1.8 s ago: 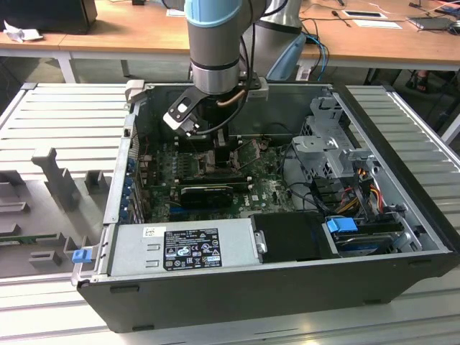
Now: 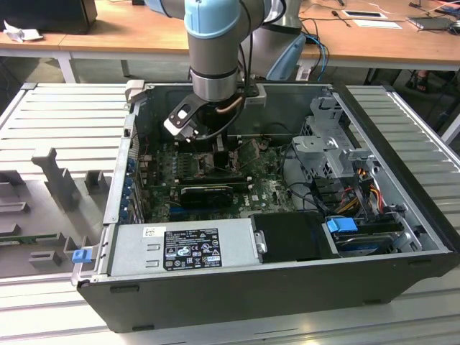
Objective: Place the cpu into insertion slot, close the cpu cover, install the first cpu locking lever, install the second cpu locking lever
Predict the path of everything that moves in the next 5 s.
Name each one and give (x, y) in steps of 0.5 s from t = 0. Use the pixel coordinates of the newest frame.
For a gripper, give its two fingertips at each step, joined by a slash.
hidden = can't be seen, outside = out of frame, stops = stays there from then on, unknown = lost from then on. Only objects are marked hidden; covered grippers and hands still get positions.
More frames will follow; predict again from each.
gripper: (220, 172)/(218, 157) (220, 173)/(218, 158) (220, 173)/(218, 158) (220, 174)/(218, 157) (220, 173)/(217, 156) (220, 173)/(217, 156) (220, 173)/(217, 155) (220, 171)/(217, 154) (220, 164)/(219, 156) (219, 160)/(219, 160) (219, 158)/(219, 158)

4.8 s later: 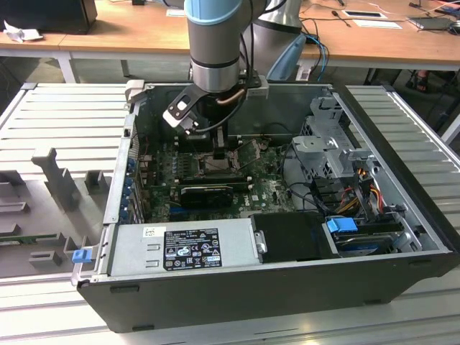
gripper: (219, 159)/(219, 159) (219, 157)/(219, 157) (222, 157)/(222, 157) (223, 157)/(223, 157) (223, 157)/(223, 157) (223, 155)/(223, 155) (223, 151)/(223, 151) (225, 150)/(225, 150) (228, 148)/(228, 148) (233, 148)/(233, 148) (235, 148)/(235, 147)

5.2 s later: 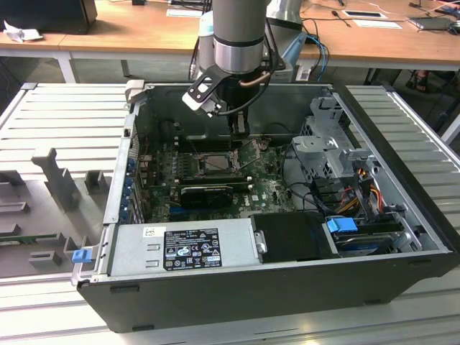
gripper: (236, 148)/(236, 147) (239, 148)/(239, 147) (243, 147)/(243, 147) (246, 147)/(246, 147) (248, 147)/(248, 147) (251, 148)/(251, 148) (256, 148)/(256, 148) (259, 148)/(259, 147) (262, 147)/(262, 147) (266, 147)/(266, 147) (269, 148)/(269, 148)

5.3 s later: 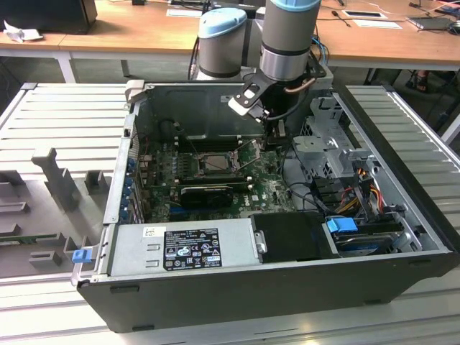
metal CPU socket cover: (247, 154) (247, 154) (247, 154) (246, 153) (245, 153) (244, 152) (242, 152) (239, 151) (236, 150) (230, 154) (222, 159)
gripper: (269, 150)/(269, 150) (269, 153)/(269, 152) (267, 153)/(267, 153) (264, 152)/(264, 152) (262, 152)/(262, 152) (258, 152)/(258, 152) (258, 151)/(258, 151) (251, 150)/(251, 150) (248, 150)/(248, 150) (245, 151)/(245, 150) (241, 151)/(241, 150)

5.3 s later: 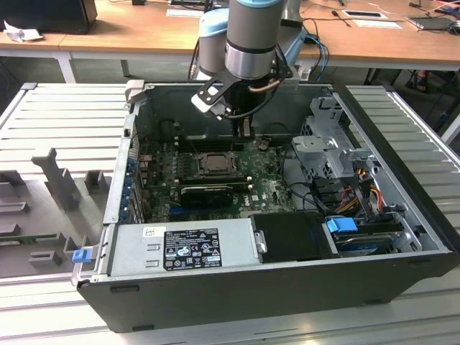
gripper: (236, 151)/(236, 151) (228, 155)/(227, 155) (217, 156)/(217, 156) (216, 156)/(216, 156) (216, 155)/(216, 155) (216, 153)/(216, 152) (216, 151)/(216, 151) (216, 148)/(216, 148) (216, 146)/(216, 145) (217, 142)/(216, 142) (216, 139)/(216, 139)

